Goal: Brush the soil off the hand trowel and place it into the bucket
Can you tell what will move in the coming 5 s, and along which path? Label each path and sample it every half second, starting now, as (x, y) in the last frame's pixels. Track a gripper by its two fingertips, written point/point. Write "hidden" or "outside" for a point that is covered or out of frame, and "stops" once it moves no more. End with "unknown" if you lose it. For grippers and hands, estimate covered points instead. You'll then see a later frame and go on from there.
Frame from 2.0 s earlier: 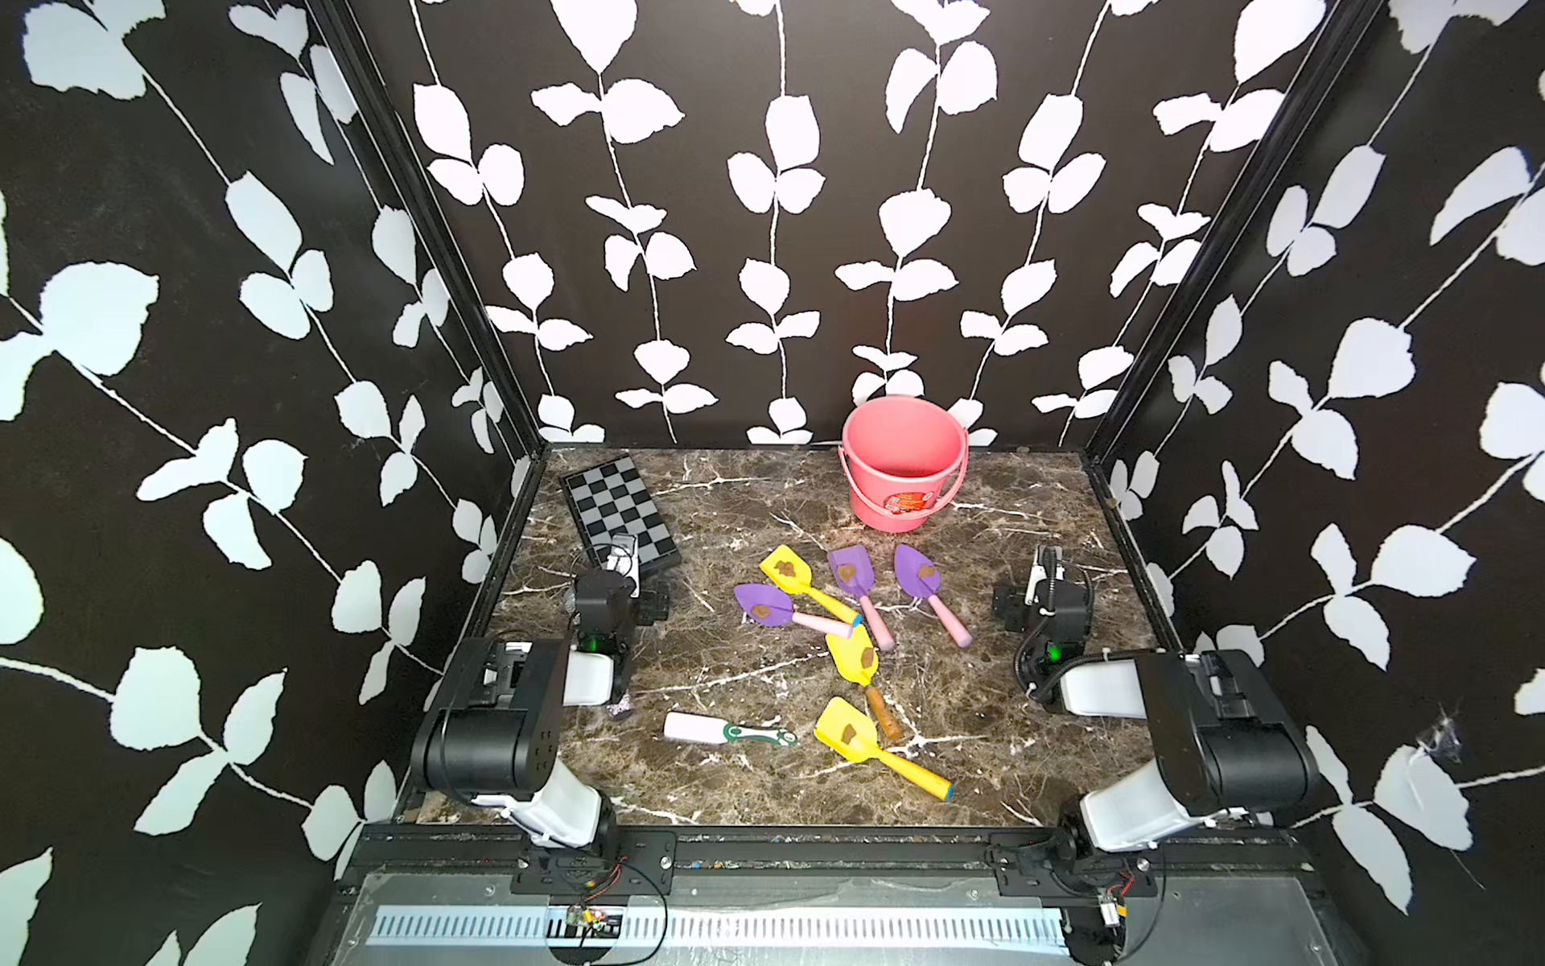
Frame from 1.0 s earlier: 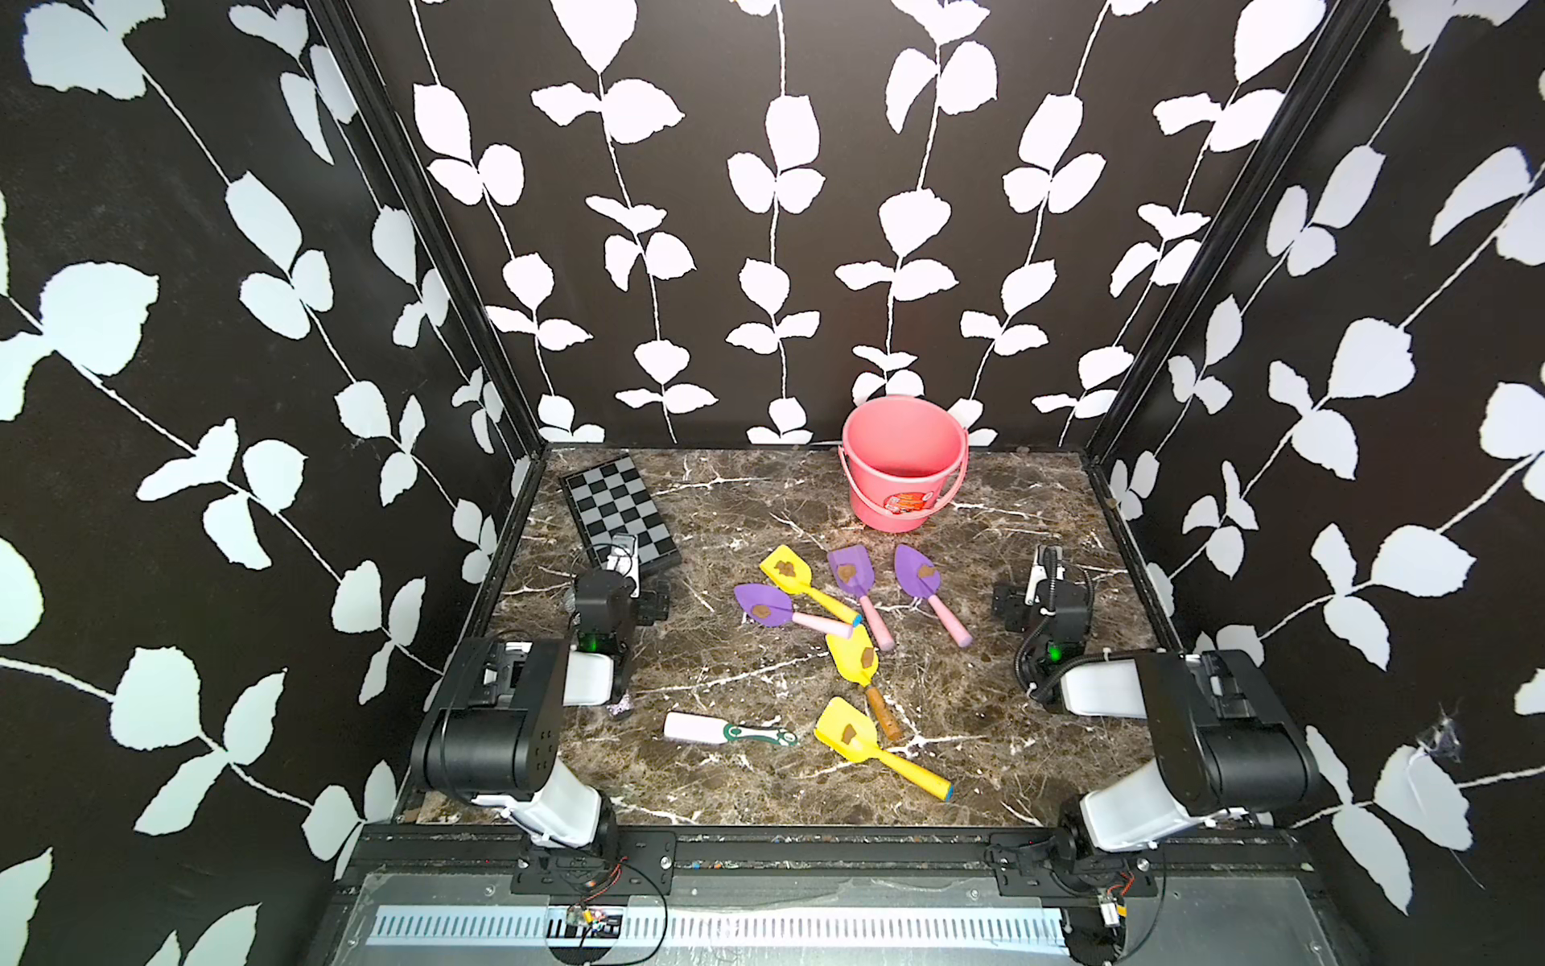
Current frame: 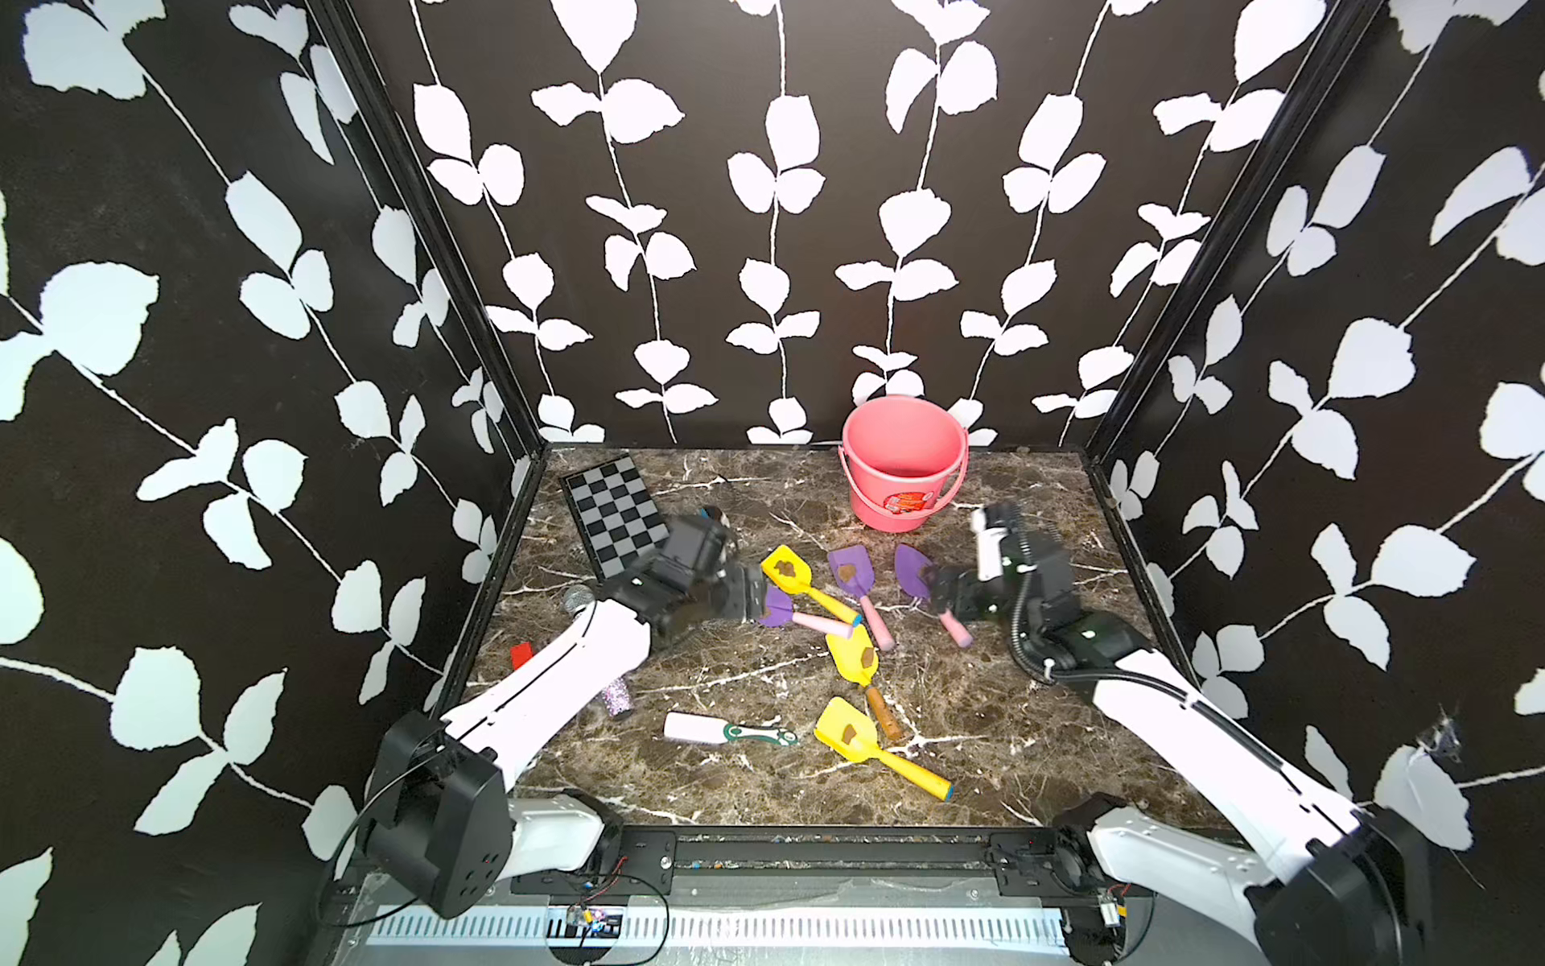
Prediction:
white brush with green handle: (727, 729) (727, 729) (729, 726) (741, 707) (744, 695) (744, 696) (744, 696) (744, 695) (768, 622) (804, 505) (798, 472)
robot's left gripper: (711, 592)/(763, 589) (629, 623)/(688, 614) (593, 597)/(651, 579) (598, 591)/(655, 573) (625, 577)/(676, 559) (595, 588)/(651, 571) (593, 587)/(650, 572) (595, 589)/(652, 573) (627, 582)/(676, 563) (727, 526)/(753, 517) (777, 499)/(788, 496)
robot's right gripper: (920, 573)/(973, 573) (778, 730)/(804, 681) (689, 754)/(707, 699) (699, 692)/(709, 677) (736, 581)/(765, 570) (711, 724)/(745, 674) (706, 701)/(735, 663) (715, 694)/(736, 672) (740, 631)/(755, 624) (799, 479)/(808, 485) (803, 435)/(806, 440)

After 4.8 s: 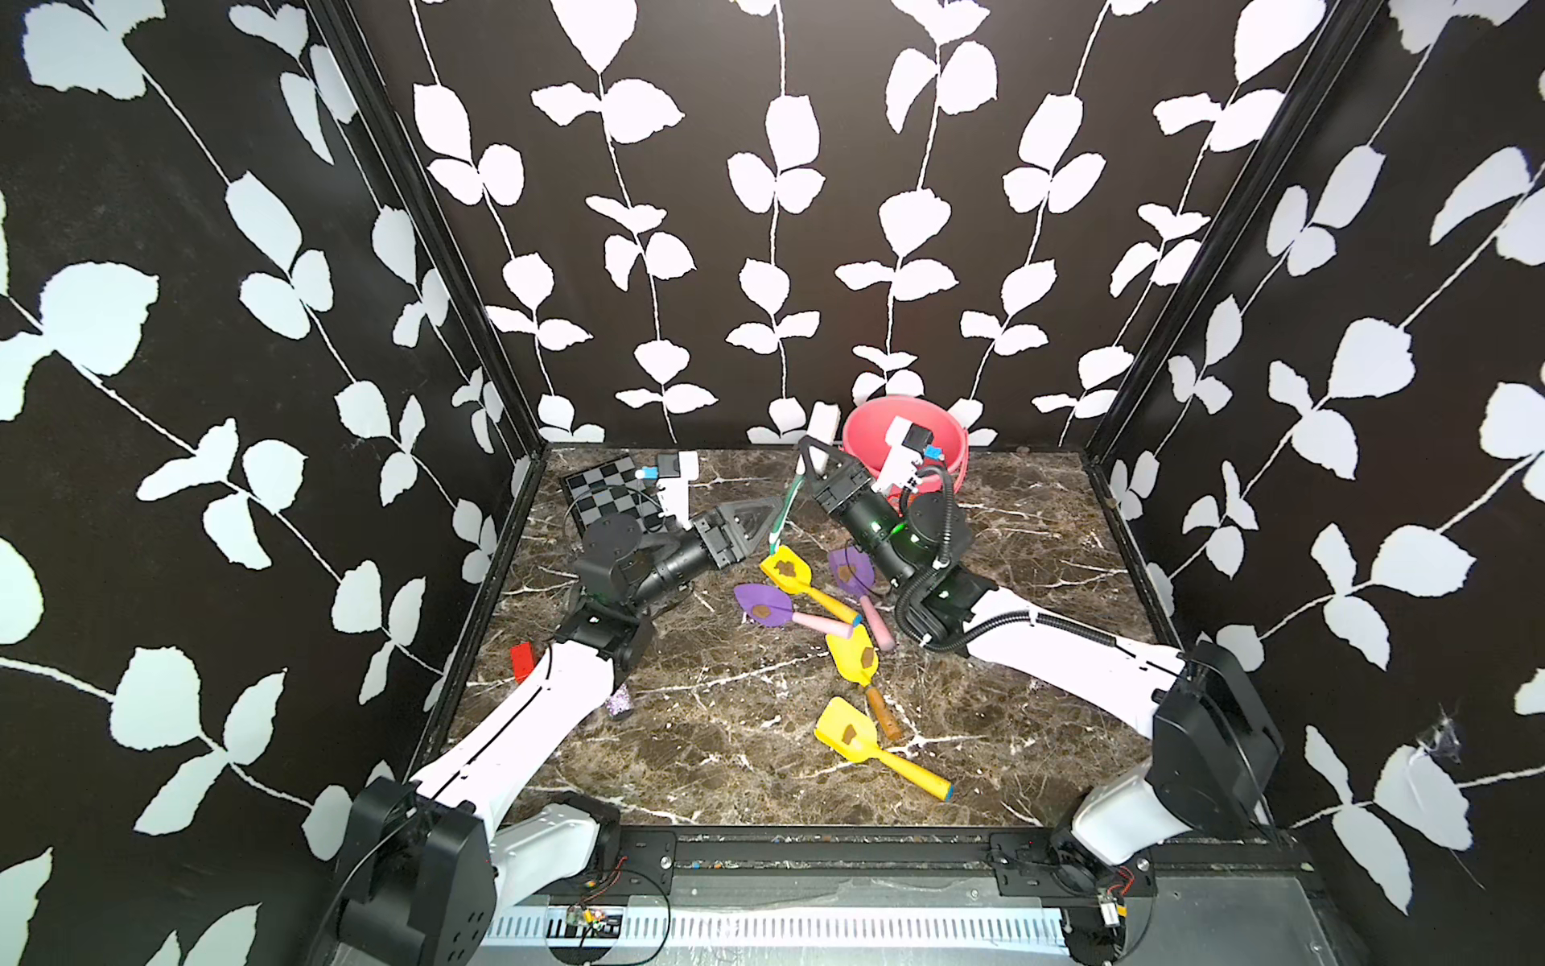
white brush with green handle: (797, 483) (799, 456) (803, 469) (809, 481) (787, 510) (799, 534) (805, 546) (813, 549) (834, 529) (844, 512) (840, 506)
robot's left gripper: (762, 508)/(779, 502) (784, 505)/(804, 510) (783, 527)/(796, 533) (769, 526)/(774, 530) (734, 520)/(737, 525) (754, 534)/(755, 539) (759, 539)/(759, 544) (764, 540)/(773, 573) (740, 524)/(778, 550) (791, 533)/(806, 527) (805, 523)/(809, 517)
robot's right gripper: (803, 443)/(807, 450) (796, 436)/(800, 442) (796, 454)/(803, 462) (804, 464)/(825, 485) (848, 473)/(873, 496) (825, 516)/(848, 552) (822, 524)/(830, 542) (848, 521)/(851, 531) (882, 503)/(884, 512) (868, 486)/(869, 493) (865, 482)/(864, 488)

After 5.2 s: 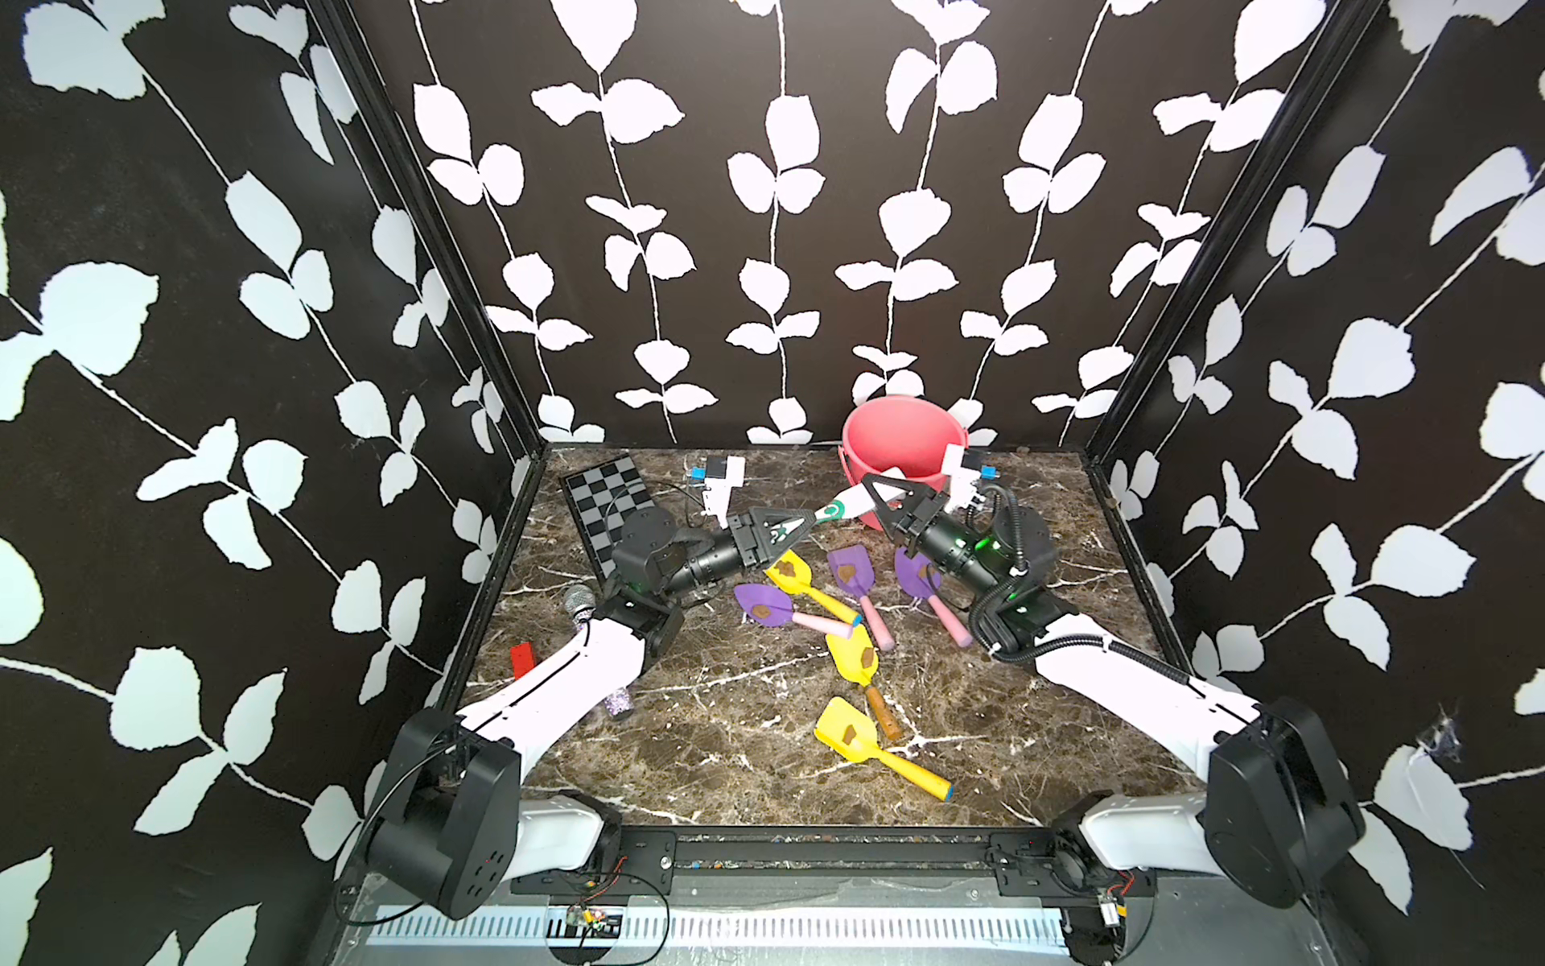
white brush with green handle: (840, 505) (822, 504) (777, 502) (758, 522) (760, 524) (763, 523) (766, 522) (771, 526) (778, 539) (783, 562) (779, 594)
pointed purple trowel with pink handle: (929, 592) (929, 592) (929, 592) (929, 592) (929, 592) (928, 591) (926, 590) (911, 584) (878, 570) (825, 574) (802, 595)
robot's left gripper: (807, 522)/(811, 516) (811, 519)/(812, 517) (752, 518)/(754, 517) (738, 531)/(742, 530) (740, 532)/(744, 532) (744, 532)/(747, 531) (746, 529)/(749, 528) (746, 530)/(749, 529) (751, 550)/(754, 549) (758, 574)/(760, 572) (759, 600)/(761, 598)
robot's right gripper: (865, 481)/(864, 488) (868, 480)/(867, 487) (909, 497)/(935, 513) (905, 610)/(951, 603) (925, 626)/(963, 620) (925, 626)/(947, 624) (924, 624)/(940, 623) (929, 625)/(940, 624) (899, 612)/(910, 609) (829, 611)/(839, 605) (827, 630)/(836, 625)

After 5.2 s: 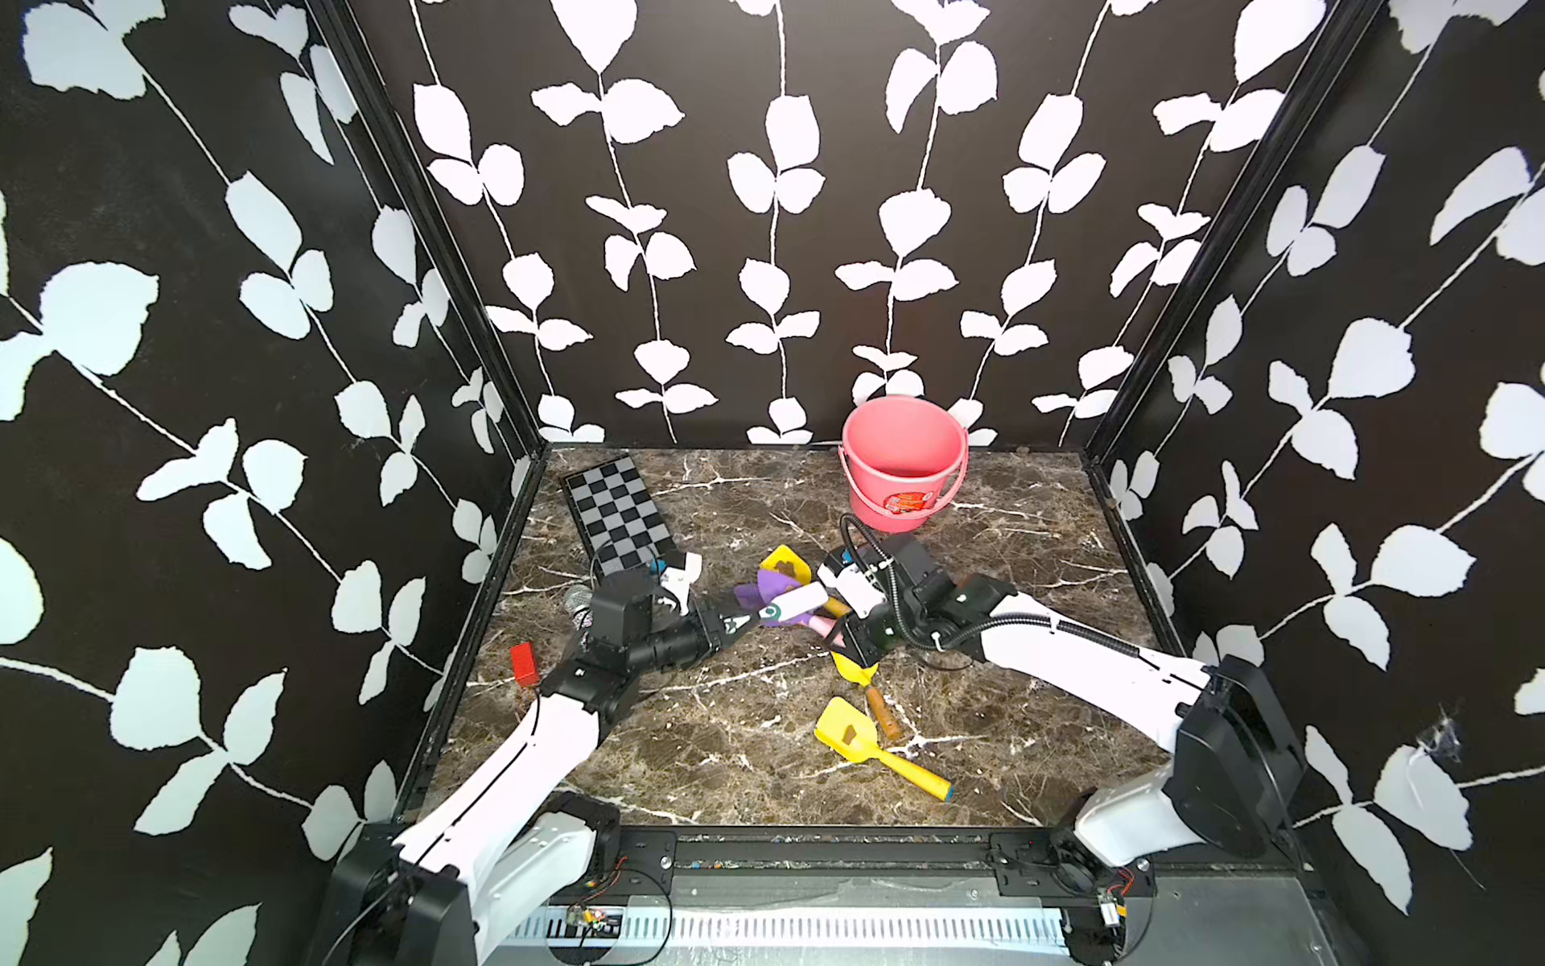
white brush with green handle: (775, 609) (731, 616) (737, 607) (744, 598) (741, 589) (734, 582) (726, 574) (750, 581) (744, 562) (756, 575) (790, 609)
pointed purple trowel with pink handle: (802, 606) (811, 640) (808, 635) (805, 630) (806, 623) (811, 615) (815, 608) (816, 597) (831, 575) (840, 558) (829, 564)
robot's left gripper: (753, 619)/(755, 617) (710, 628)/(712, 626) (737, 631)/(739, 628) (710, 607)/(712, 605) (725, 617)/(726, 614) (699, 583)/(701, 580) (705, 594)/(706, 592) (744, 597)/(745, 595) (689, 570)/(690, 568) (726, 568)/(729, 569) (766, 621)/(768, 626)
robot's right gripper: (828, 644)/(837, 639) (831, 667)/(839, 661) (815, 649)/(824, 643) (829, 653)/(837, 647) (822, 647)/(830, 638) (836, 646)/(844, 638) (833, 630)/(842, 623) (831, 617)/(840, 612) (845, 621)/(854, 617) (875, 549)/(883, 551) (837, 584)/(846, 587)

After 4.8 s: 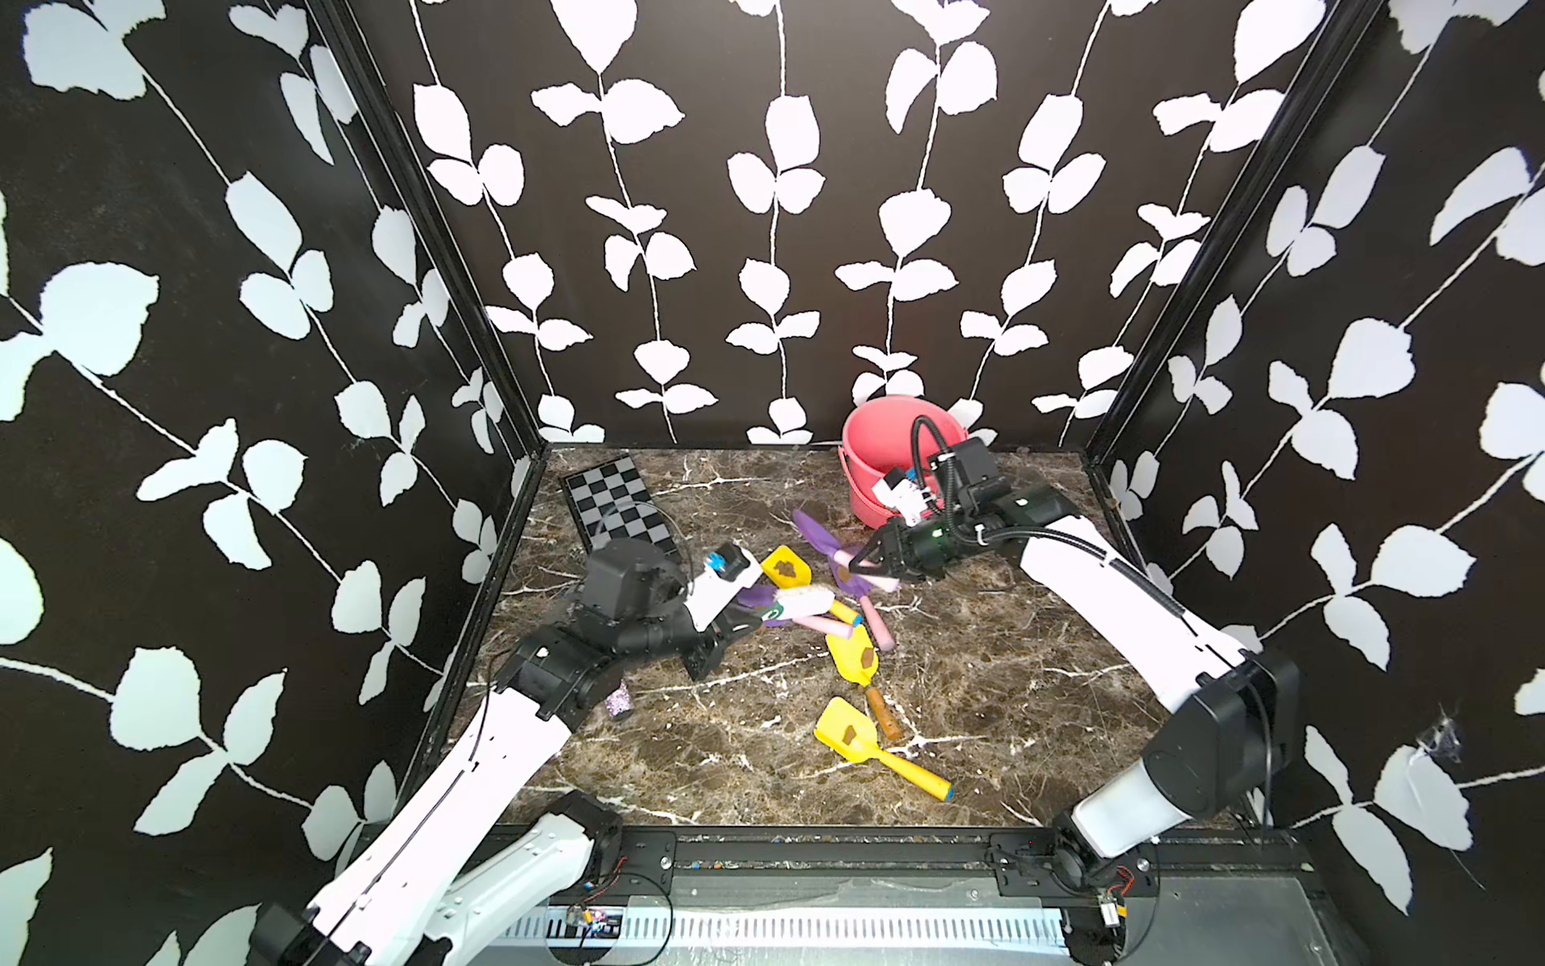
white brush with green handle: (782, 606) (802, 613) (800, 616) (799, 618) (786, 617) (769, 615) (746, 606) (758, 617) (745, 605) (755, 610) (744, 599)
pointed purple trowel with pink handle: (838, 553) (816, 580) (814, 582) (812, 584) (817, 592) (824, 601) (833, 606) stops
robot's right gripper: (850, 570)/(858, 573) (827, 595)/(836, 598) (827, 597)/(836, 600) (828, 597)/(836, 601) (836, 616)/(845, 619) (840, 610)/(848, 614) (850, 622)/(858, 627) (842, 626)/(850, 630) (848, 626)/(855, 630) (840, 618)/(848, 622) (853, 623)/(860, 629)

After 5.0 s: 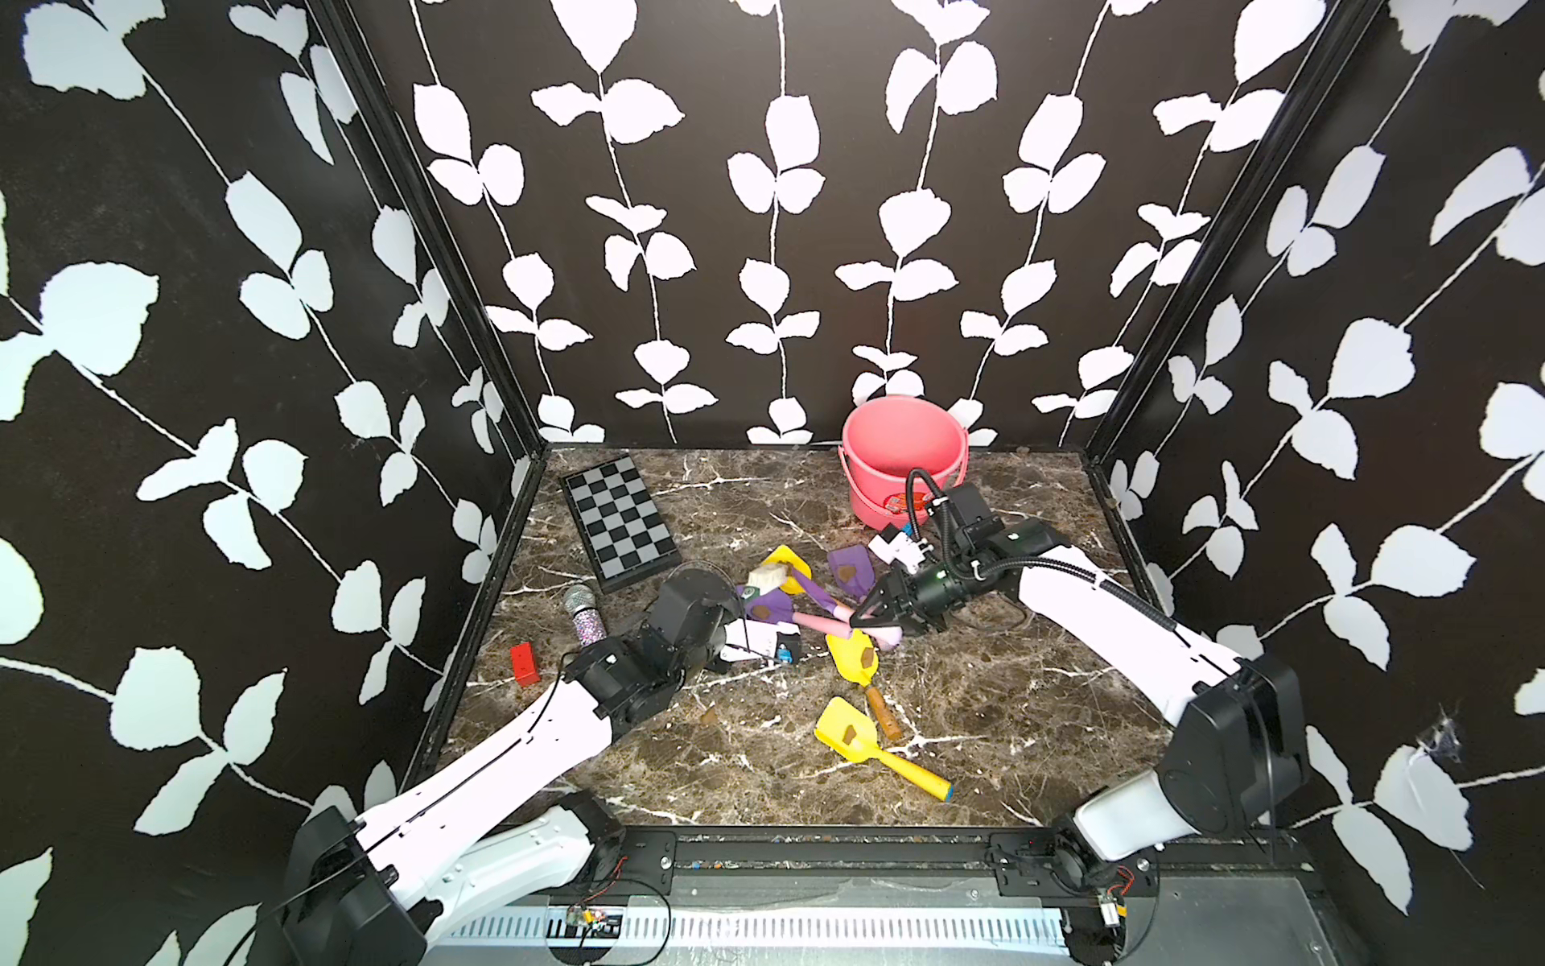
white brush with green handle: (744, 599) (764, 613) (739, 577) (754, 546) (761, 551) stops
pointed purple trowel with pink handle: (838, 606) (830, 601) (851, 596) (920, 488) (918, 431) (905, 438) (901, 442) (904, 446) stops
robot's left gripper: (744, 601)/(744, 606) (774, 613)/(774, 618) (730, 588)/(730, 593) (756, 552)/(758, 557) (760, 550)/(763, 553) (762, 551)/(766, 554) (764, 552)/(768, 555) stops
robot's right gripper: (853, 623)/(860, 629) (837, 613)/(843, 619) (866, 613)/(872, 619) (943, 520)/(955, 518) (928, 453)/(940, 448) (919, 455)/(929, 450) (913, 456)/(923, 450) (927, 482)/(936, 475) (924, 468)/(933, 462) (913, 463)/(922, 457) (907, 465)/(919, 457)

